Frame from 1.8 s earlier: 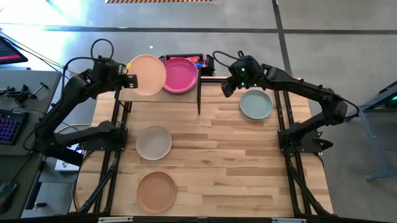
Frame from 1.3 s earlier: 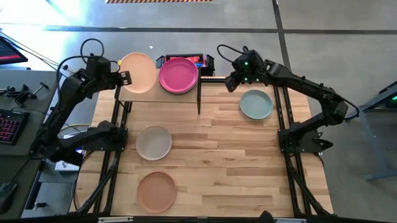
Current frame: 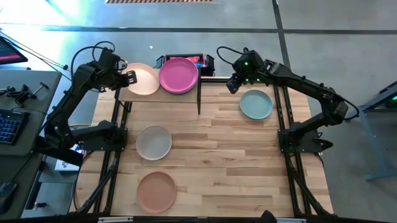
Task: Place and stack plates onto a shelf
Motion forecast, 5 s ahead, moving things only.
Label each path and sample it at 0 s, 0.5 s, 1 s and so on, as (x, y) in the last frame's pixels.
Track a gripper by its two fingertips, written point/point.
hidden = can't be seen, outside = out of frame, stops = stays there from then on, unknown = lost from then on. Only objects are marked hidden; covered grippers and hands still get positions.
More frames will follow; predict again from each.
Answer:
pale teal plate: (256, 104) (256, 104) (256, 104) (256, 104) (256, 104) (256, 104) (256, 104) (256, 104) (256, 109) (255, 114) (245, 121)
robot's left gripper: (125, 85)/(128, 84) (123, 86)/(127, 85) (119, 92)/(124, 92) (124, 96)/(128, 95) (131, 102)/(135, 103) (136, 104)/(140, 106) (138, 103)/(142, 105) stops
robot's right gripper: (228, 80)/(232, 76) (228, 80)/(232, 76) (232, 85)/(236, 81) (241, 99)/(245, 95) (239, 109)/(242, 105) (248, 118)/(251, 114) (245, 118)/(248, 115) (248, 121)/(251, 118) (251, 122)/(251, 121) (247, 124)/(247, 124) (240, 130)/(240, 130)

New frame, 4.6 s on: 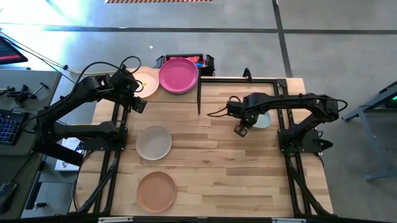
pale teal plate: (255, 115) (243, 122) (220, 132) (203, 137) (196, 139) (196, 138) (197, 136) (199, 135) (200, 134) (192, 123) (183, 108)
robot's left gripper: (140, 104)/(144, 106) (141, 105)/(144, 107) (143, 110)/(146, 111) (147, 115)/(151, 116) (162, 122)/(166, 123) (175, 127)/(179, 128) (179, 132)/(183, 133) (184, 131)/(184, 131) (185, 129)/(185, 129) (182, 130)/(182, 130) (172, 118)/(173, 118)
robot's right gripper: (247, 125)/(247, 125) (238, 133)/(238, 133) (222, 147)/(222, 147) (211, 156)/(211, 156) (209, 151)/(209, 151) (213, 150)/(213, 150) (214, 147)/(214, 147) (215, 148)/(215, 148) (214, 148)/(214, 148) (216, 147)/(213, 142) (223, 141)/(220, 136)

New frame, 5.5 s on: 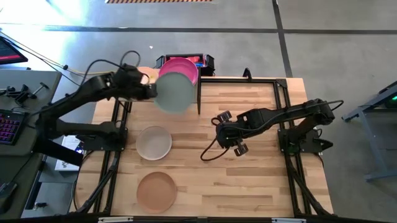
pale teal plate: (174, 93) (155, 83) (138, 78) (133, 77) (138, 78) (140, 79) stops
robot's left gripper: (156, 94)/(156, 94) (135, 87)/(136, 87) (119, 86)/(119, 86) (115, 84)/(115, 84) (121, 82)/(121, 82) (125, 84)/(126, 84) (125, 88)/(129, 87) (124, 91)/(128, 90) (125, 92)/(129, 92) (126, 93)/(130, 93) (121, 99)/(125, 98)
robot's right gripper: (225, 139)/(223, 134) (225, 139)/(223, 134) (223, 139)/(220, 134) (222, 139)/(219, 134) (220, 140)/(218, 134) (220, 139)/(217, 134) (220, 139)/(218, 134) (219, 139)/(217, 133) (218, 139)/(216, 133) (218, 139)/(216, 133) (211, 138)/(209, 133)

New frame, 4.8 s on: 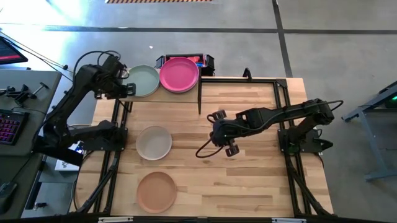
light grey plate: (154, 143) (154, 143) (154, 143) (154, 143) (154, 143) (154, 143) (154, 143) (154, 141) (158, 138) (160, 136) (161, 137)
robot's left gripper: (122, 97)/(126, 97) (126, 107)/(129, 106) (128, 117)/(131, 116) (141, 123)/(144, 123) (147, 123)/(150, 124) (146, 125)/(150, 127) (145, 128)/(149, 130) (144, 130)/(147, 132) (145, 130)/(148, 132) (145, 133)/(148, 134) (141, 130)/(144, 131)
robot's right gripper: (215, 139)/(213, 133) (197, 136)/(196, 130) (189, 140)/(189, 135) (188, 141)/(188, 136) (189, 141)/(189, 136) (190, 141)/(190, 136) (191, 141)/(190, 136) (191, 141)/(191, 136) (191, 141)/(191, 136) (191, 138)/(191, 133) (191, 136)/(191, 131)

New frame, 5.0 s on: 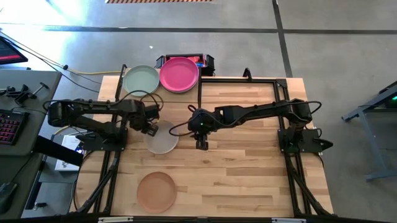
light grey plate: (161, 137) (161, 137) (161, 138) (162, 136) (159, 120) (151, 93) (142, 74) (139, 74) (139, 75) (140, 80) (140, 80)
robot's left gripper: (141, 130)/(144, 131) (142, 130)/(146, 131) (145, 132)/(146, 132) (147, 131)/(147, 131) (143, 119)/(143, 119) (131, 89)/(131, 89) (122, 74)/(122, 74) (118, 75)/(119, 75) (119, 76)/(120, 76) (119, 77)/(120, 77) (129, 88)/(130, 88)

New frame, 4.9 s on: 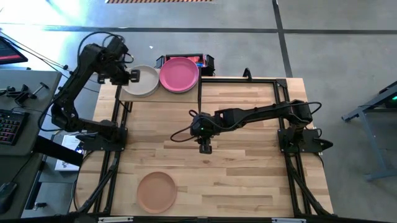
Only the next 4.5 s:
robot's left gripper: (127, 85)/(127, 85) (132, 94)/(133, 94) (132, 97)/(133, 97) (136, 110)/(137, 110) (146, 133)/(147, 133) (143, 146)/(143, 147) (139, 154)/(139, 155) (139, 159)/(140, 161) (143, 171)/(145, 176) (143, 172)/(145, 177)
robot's right gripper: (195, 141)/(195, 136) (195, 141)/(195, 136) (195, 141)/(195, 136) (192, 145)/(192, 139) (187, 156)/(189, 151) (177, 165)/(179, 161) (173, 175)/(175, 172) (172, 176)/(175, 172) (179, 184)/(181, 180) (181, 190)/(183, 186)

